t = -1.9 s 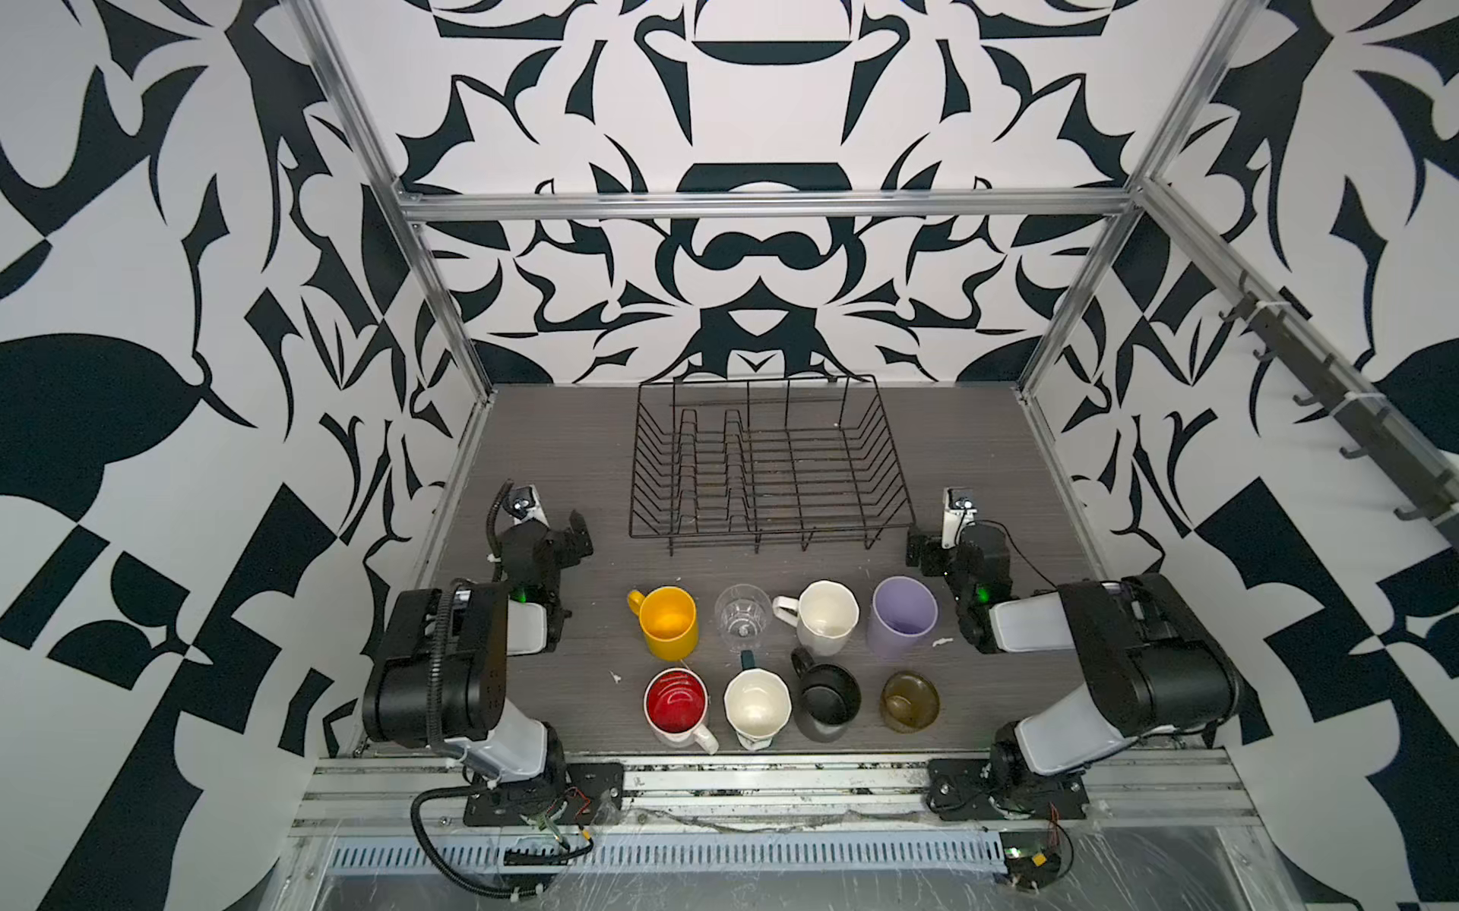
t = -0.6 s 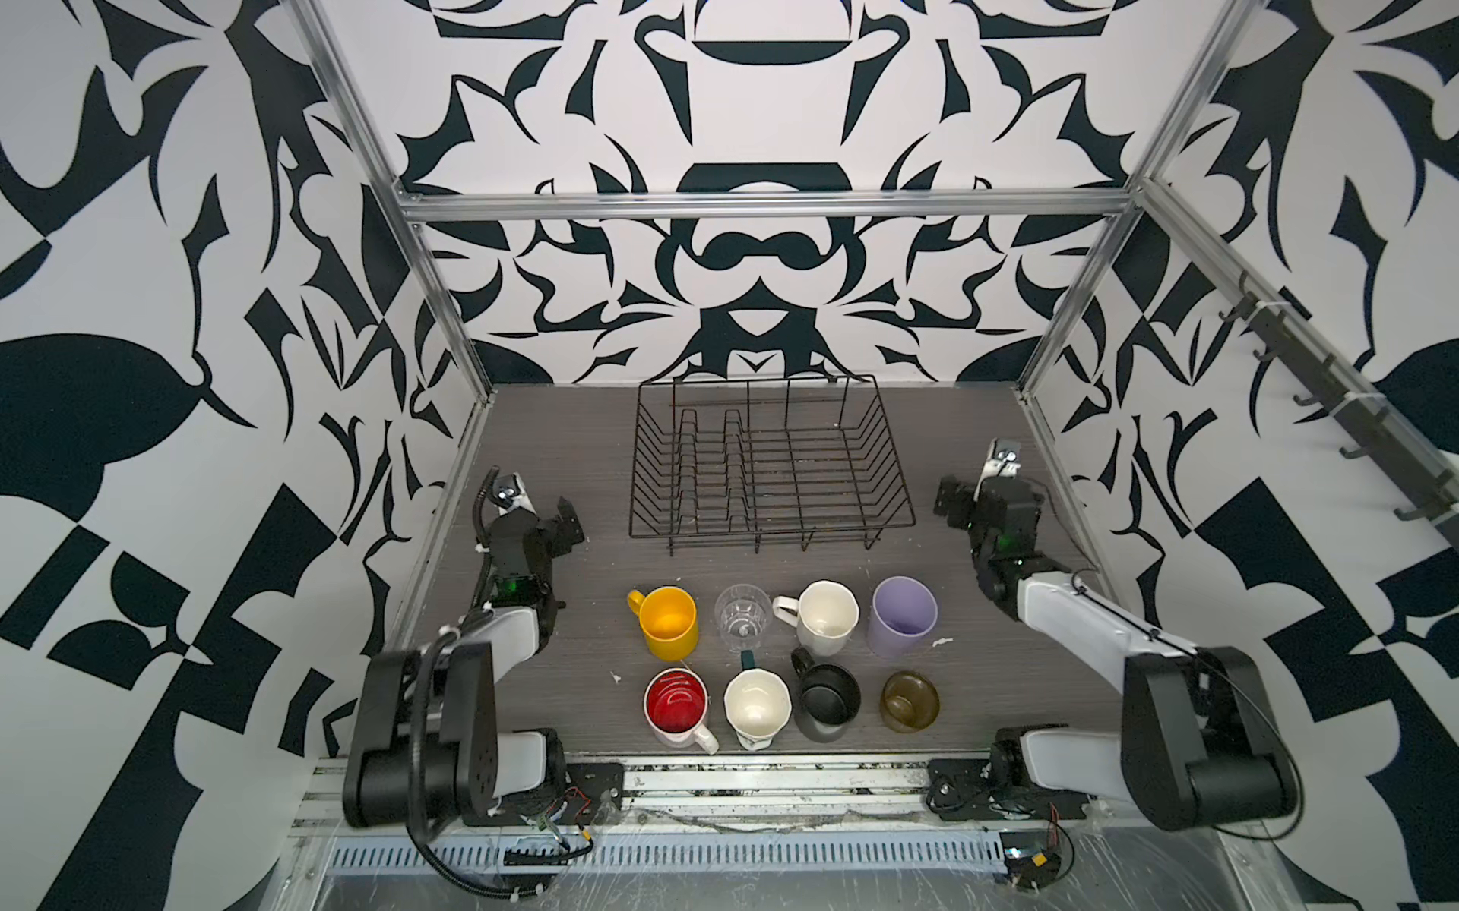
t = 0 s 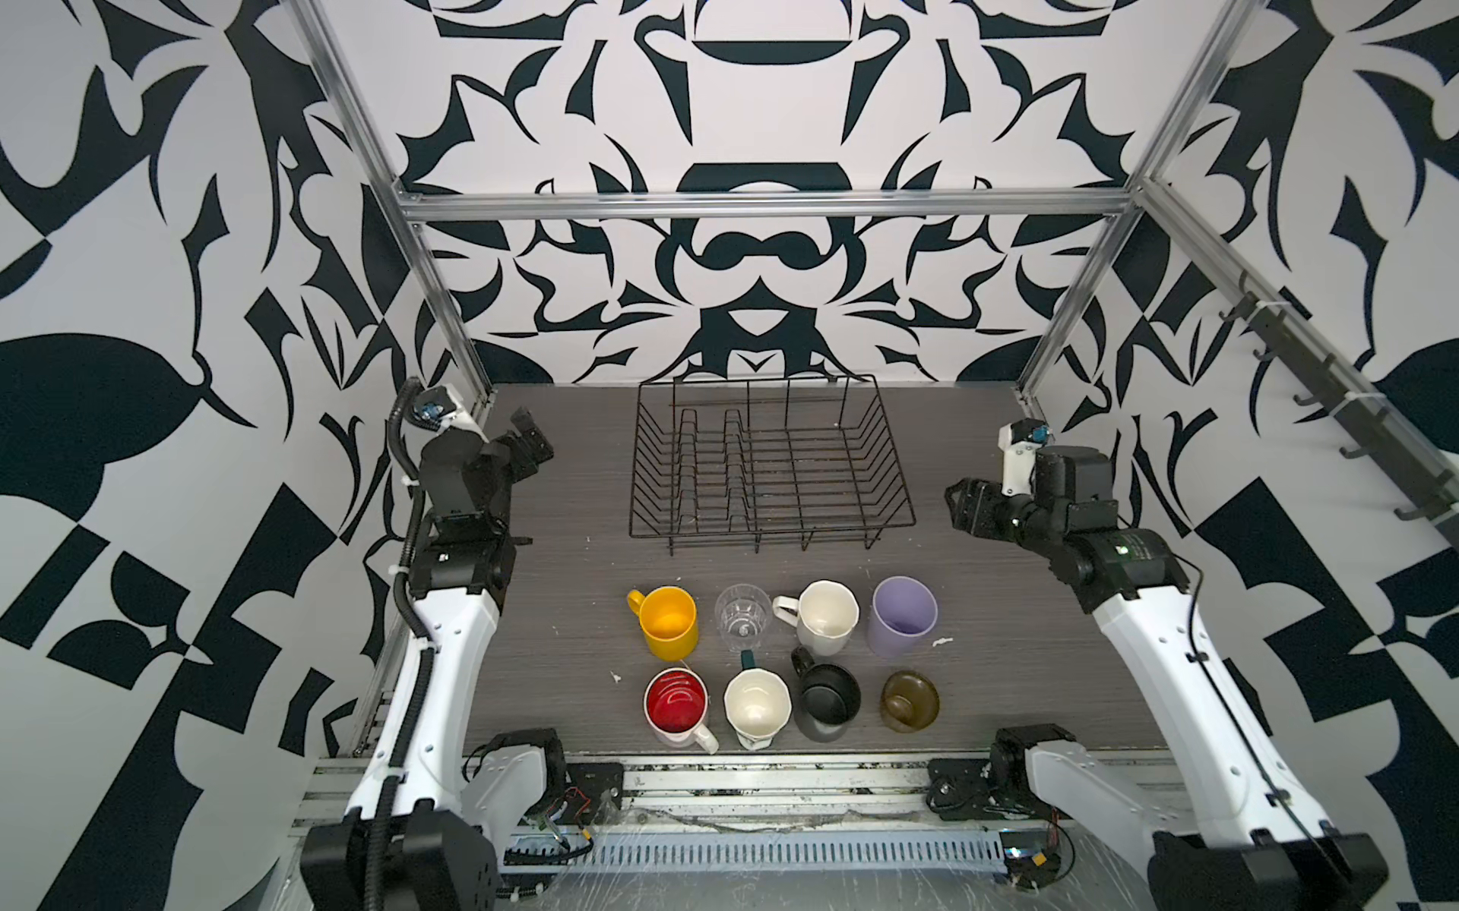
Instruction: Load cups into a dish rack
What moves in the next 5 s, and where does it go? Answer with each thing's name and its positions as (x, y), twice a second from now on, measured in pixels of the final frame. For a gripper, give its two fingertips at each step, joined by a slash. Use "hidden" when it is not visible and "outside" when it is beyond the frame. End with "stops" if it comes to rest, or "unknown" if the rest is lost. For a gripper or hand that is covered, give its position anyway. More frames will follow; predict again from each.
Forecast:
purple plastic cup: (900, 613) (900, 613) (900, 613) (900, 612) (904, 604) (946, 571) (940, 501) (874, 440) (814, 422) (755, 403) (725, 396)
robot's left gripper: (463, 437)/(527, 409) (503, 438)/(563, 418) (503, 437)/(563, 417) (503, 437)/(563, 417) (504, 437)/(564, 417) (504, 437)/(564, 417) (526, 435)/(580, 414) (615, 401)/(622, 377) (658, 388)/(646, 366) (644, 380)/(646, 369) (652, 386)/(653, 380)
robot's right gripper: (947, 495)/(992, 502) (929, 592)/(966, 597) (912, 615)/(950, 616) (912, 609)/(943, 611) (922, 605)/(925, 605) (959, 592)/(964, 592) (988, 502)/(993, 503) (863, 417)/(866, 418) (803, 403)/(805, 403) (790, 396)/(791, 397) (758, 388)/(759, 388)

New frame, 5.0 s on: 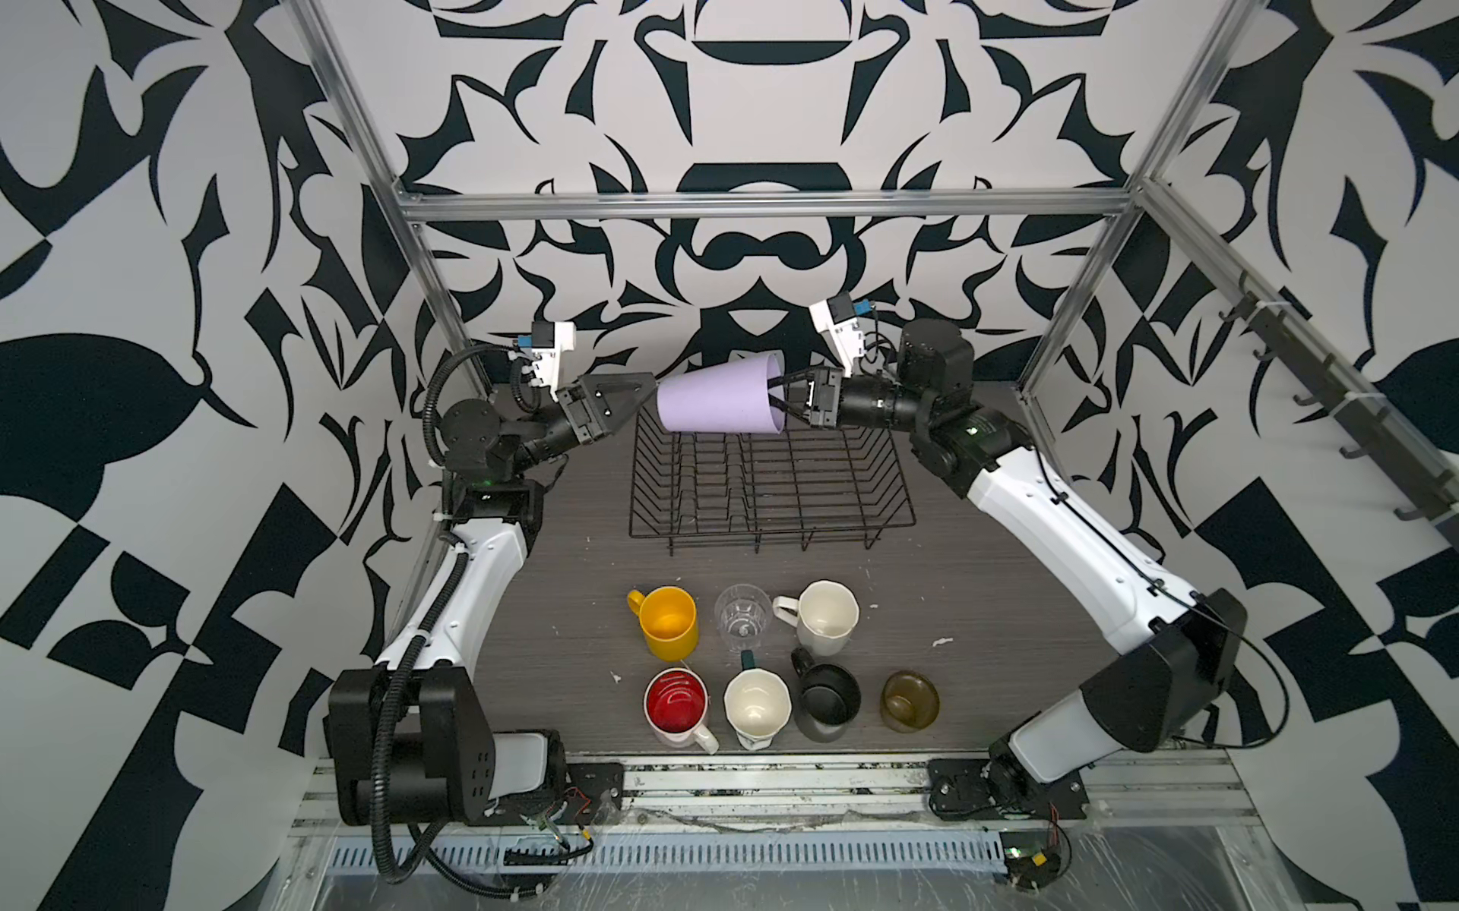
purple plastic cup: (725, 396) (704, 396) (688, 396) (673, 394) (670, 392) (670, 392) (670, 384) (654, 364) (652, 369) (659, 384) (674, 400)
robot's left gripper: (652, 386)/(653, 380) (654, 385)/(654, 383) (658, 387)/(658, 385) (663, 392)/(662, 392) (665, 390)/(661, 392) (667, 390)/(659, 389) (663, 389)/(659, 387) (615, 356)/(640, 345) (614, 373)/(649, 356) (631, 378)/(669, 367) (646, 390)/(683, 383)
robot's right gripper: (758, 388)/(760, 388) (739, 389)/(740, 389) (717, 388)/(718, 388) (702, 388)/(704, 388) (698, 383)/(699, 383) (698, 384)/(699, 384) (712, 379)/(721, 382) (846, 400)/(888, 405) (878, 456)/(932, 457) (885, 480)/(940, 478) (884, 490)/(937, 488)

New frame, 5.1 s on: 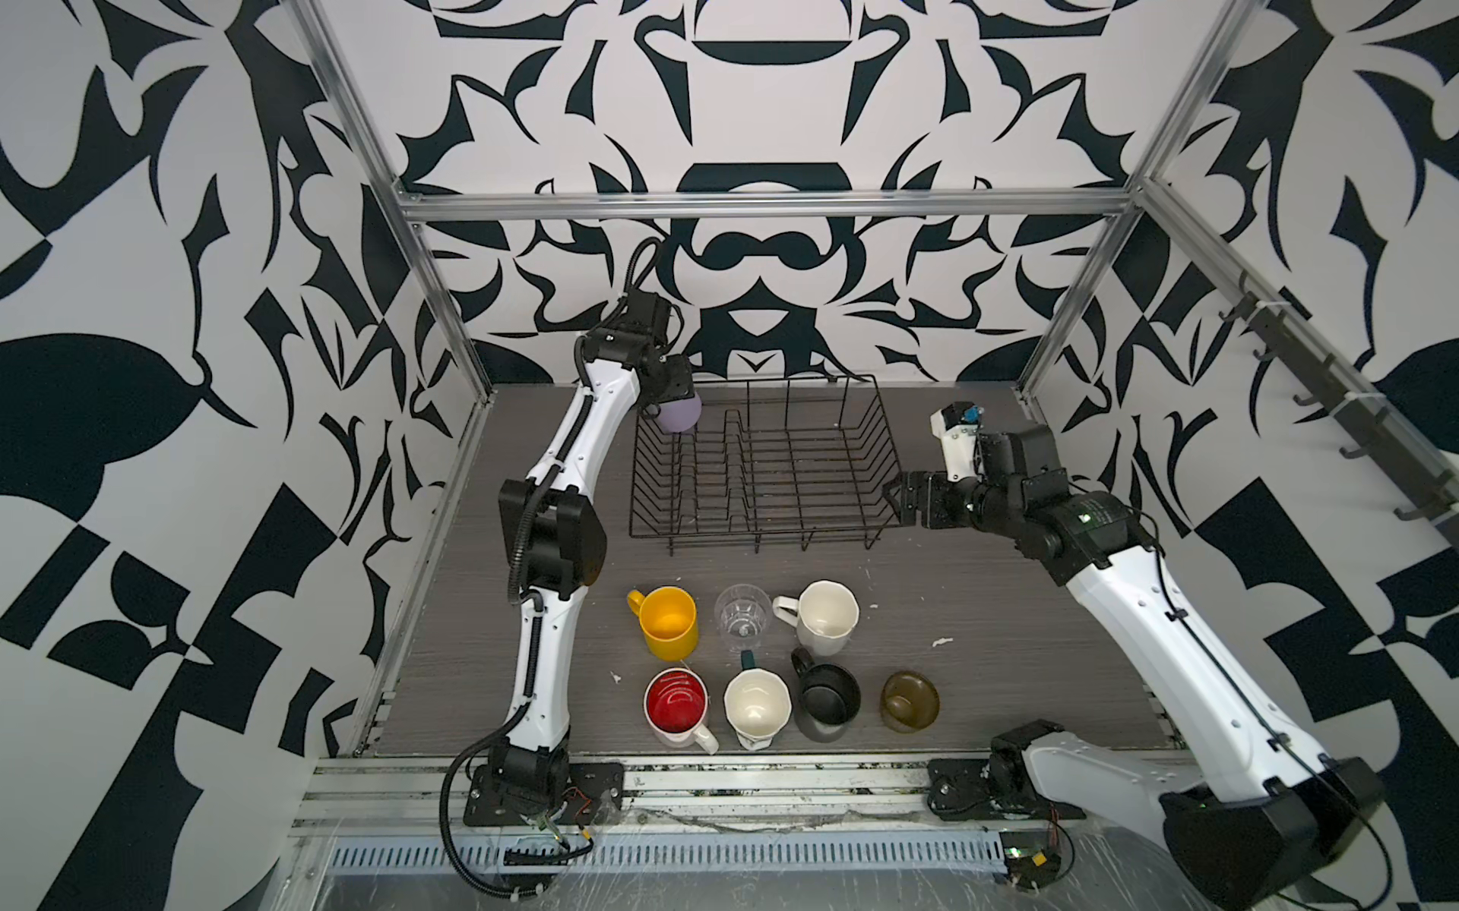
white mug: (823, 617) (823, 617) (823, 617) (823, 617) (823, 617) (823, 617) (823, 617) (829, 612) (857, 583) (876, 531) (854, 463)
robot's left gripper: (647, 393)/(685, 386) (656, 410)/(692, 405) (653, 411)/(697, 405) (644, 397)/(697, 390) (610, 352)/(671, 341) (582, 379)/(646, 366) (568, 377)/(634, 362) (562, 379)/(630, 364) (564, 376)/(630, 362) (583, 387)/(646, 377) (665, 392)/(713, 412)
robot's right gripper: (883, 490)/(937, 488) (881, 493)/(932, 491) (876, 494)/(927, 493) (879, 504)/(924, 504) (858, 585)/(898, 577) (846, 609)/(882, 603) (841, 611)/(859, 608) (851, 606)/(856, 605) (879, 579)/(886, 577) (908, 527)/(914, 527) (875, 469)/(879, 471)

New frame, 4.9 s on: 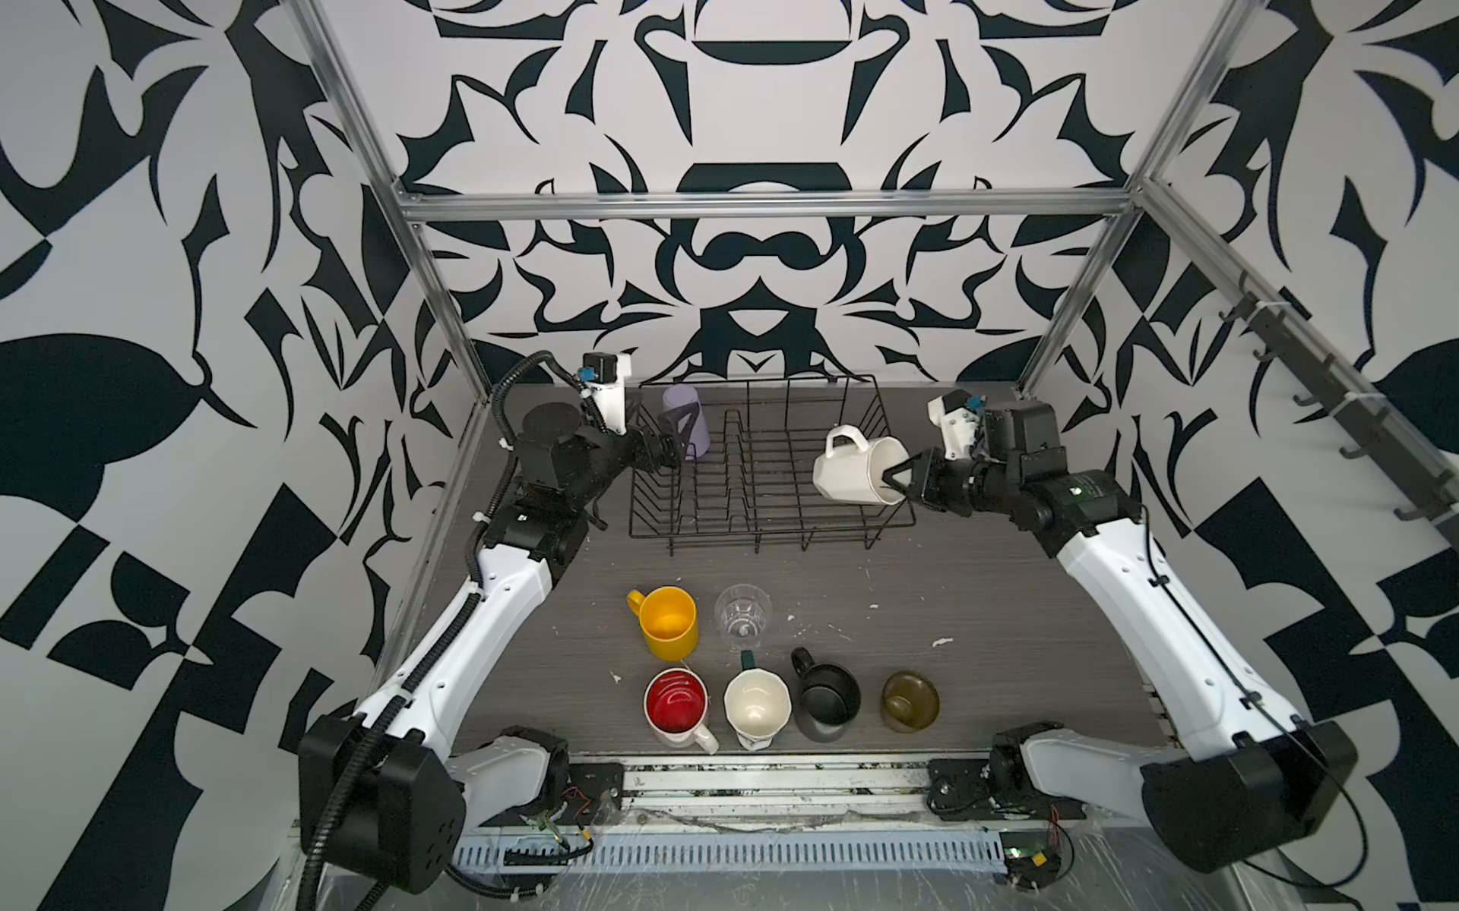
white mug: (859, 469) (832, 440) (797, 436) (761, 437) (733, 452) (728, 445) (719, 441) (716, 440) (716, 438) (714, 429) (702, 396)
robot's left gripper: (645, 394)/(699, 408) (708, 407)/(737, 439) (719, 404)/(739, 447) (723, 416)/(739, 465) (726, 416)/(737, 470) (728, 421)/(737, 474) (729, 422)/(736, 477) (727, 425)/(734, 470) (721, 427)/(733, 471) (715, 426)/(734, 464) (685, 387)/(723, 412)
robot's right gripper: (883, 475)/(887, 477) (856, 443)/(858, 445) (815, 441)/(817, 442) (780, 439)/(782, 440) (751, 454)/(752, 454) (748, 448)/(749, 448) (738, 446)/(739, 447) (734, 447)/(735, 448) (731, 447)/(732, 448) (732, 427)/(738, 434) (819, 411)/(840, 426)

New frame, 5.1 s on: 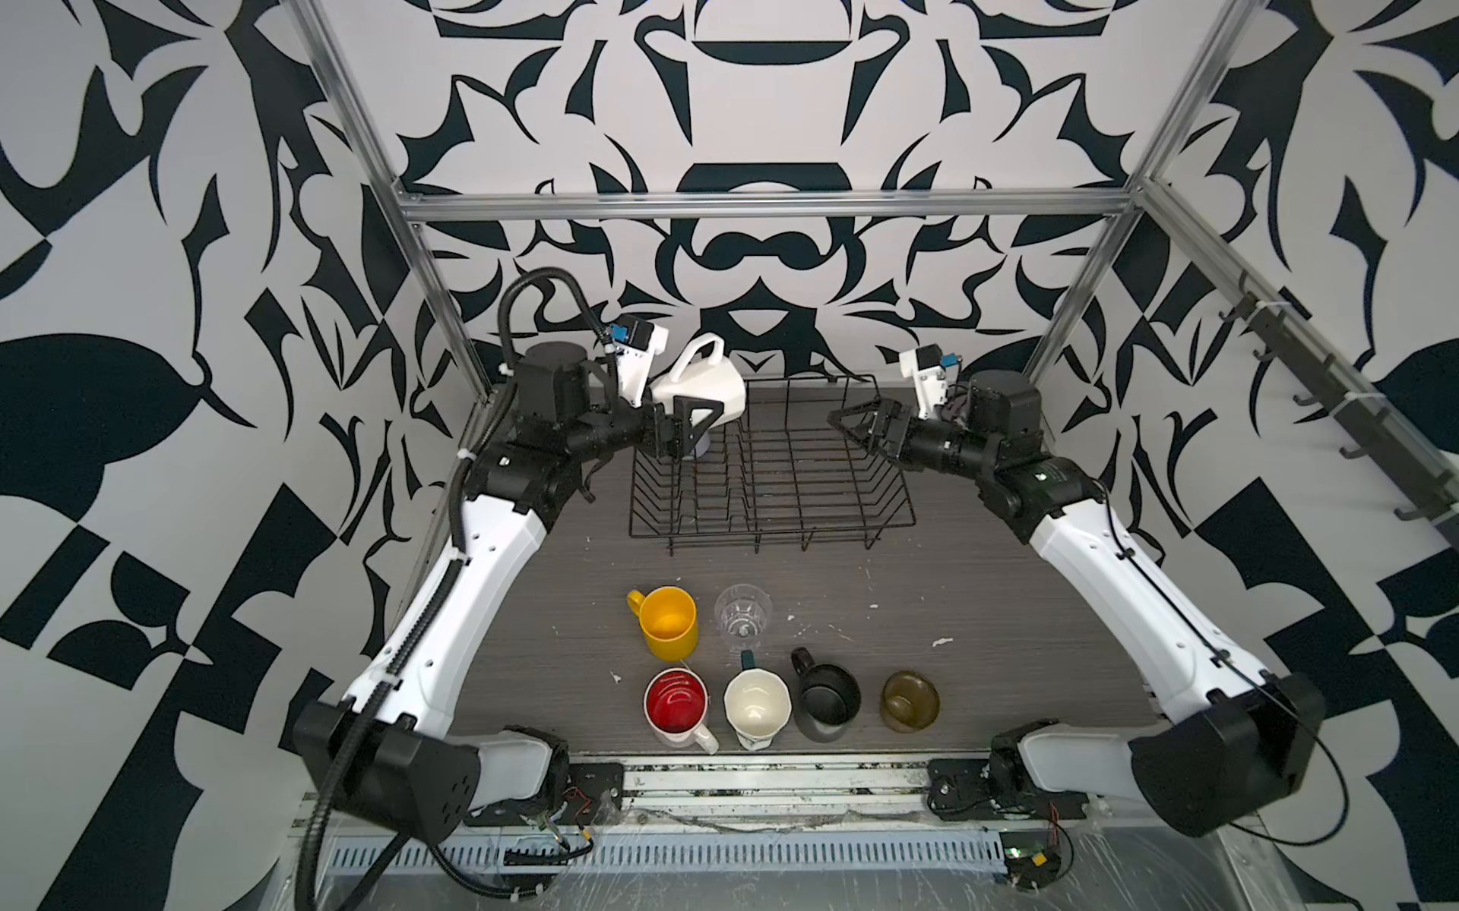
white mug: (698, 387) (677, 419) (679, 433) (682, 441) (684, 449) (686, 458) stops
robot's left gripper: (678, 389)/(719, 407) (653, 420)/(700, 423) (658, 428)/(704, 439) (669, 433)/(706, 462) (668, 447)/(703, 473) (664, 444)/(700, 470) (663, 454)/(699, 477) (662, 457)/(700, 479) (659, 458)/(703, 482) (648, 407)/(700, 431) (612, 361)/(680, 380)
robot's right gripper: (830, 418)/(854, 431) (855, 448)/(891, 457) (860, 466)/(901, 471) (862, 470)/(902, 476) (863, 476)/(903, 482) (864, 478)/(903, 484) (862, 481)/(900, 489) (861, 484)/(899, 491) (861, 484)/(899, 492) (866, 487)/(903, 494) (820, 526)/(862, 518)

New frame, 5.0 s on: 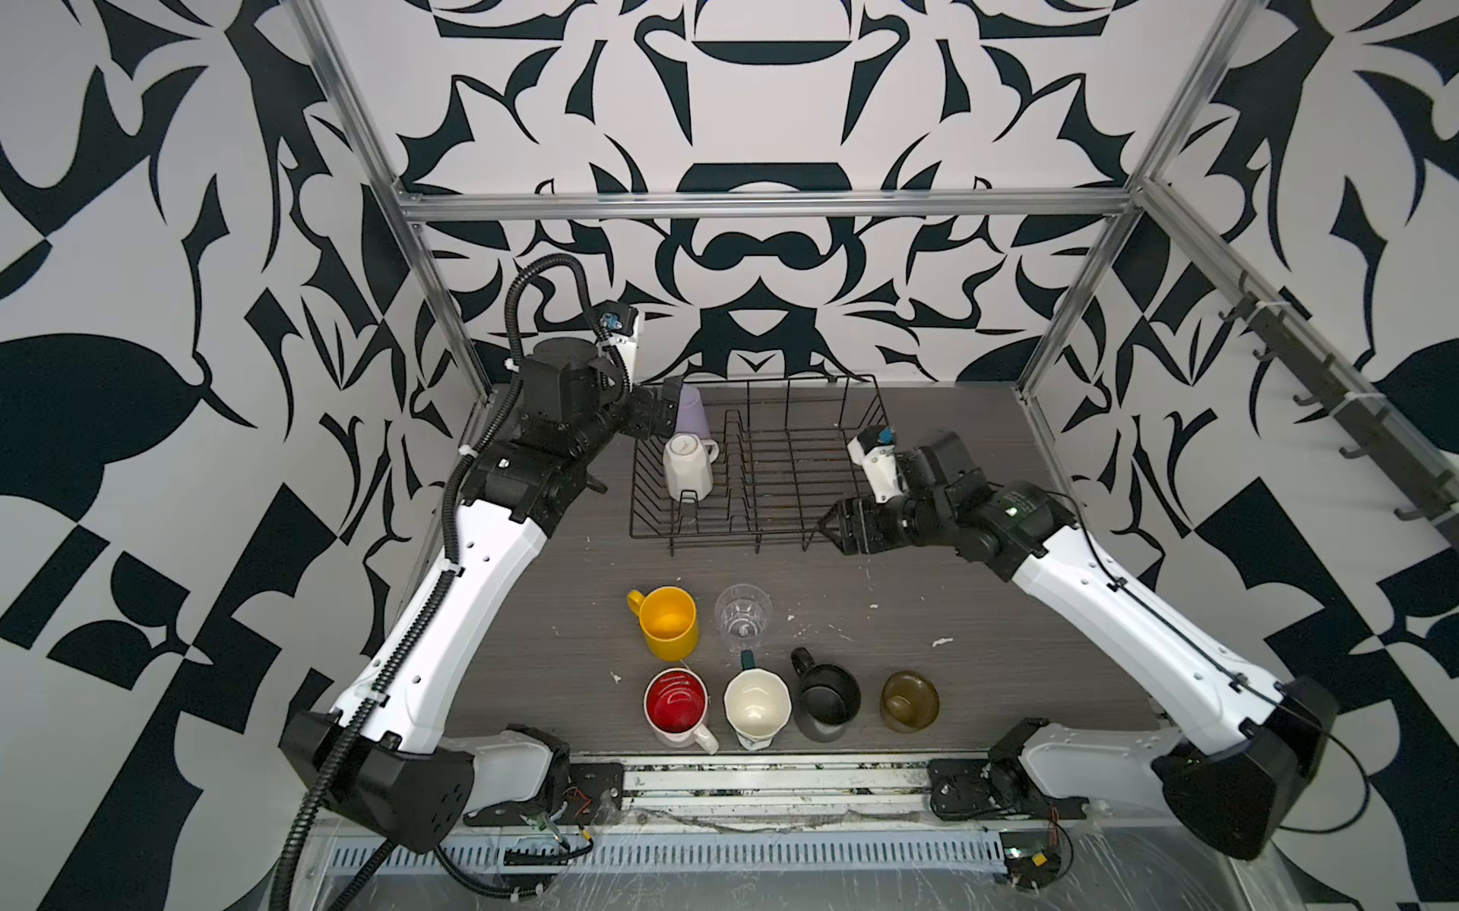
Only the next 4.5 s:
clear tumbler: (743, 617) (743, 617) (743, 617) (746, 616) (766, 591) (820, 495) (803, 456) (774, 439) (739, 435) (724, 432)
robot's left gripper: (612, 361)/(680, 380) (578, 399)/(649, 404) (568, 399)/(639, 402) (560, 402)/(632, 403) (552, 404)/(623, 402) (589, 407)/(650, 405) (665, 412)/(703, 418) (691, 415)/(716, 425) stops
robot's right gripper: (820, 526)/(862, 518) (781, 592)/(820, 575) (757, 604)/(792, 591) (761, 609)/(771, 605) (774, 593)/(778, 592) (844, 496)/(848, 496) (818, 461)/(820, 463) (792, 441)/(793, 443) (750, 439)/(751, 440) (734, 436)/(734, 438)

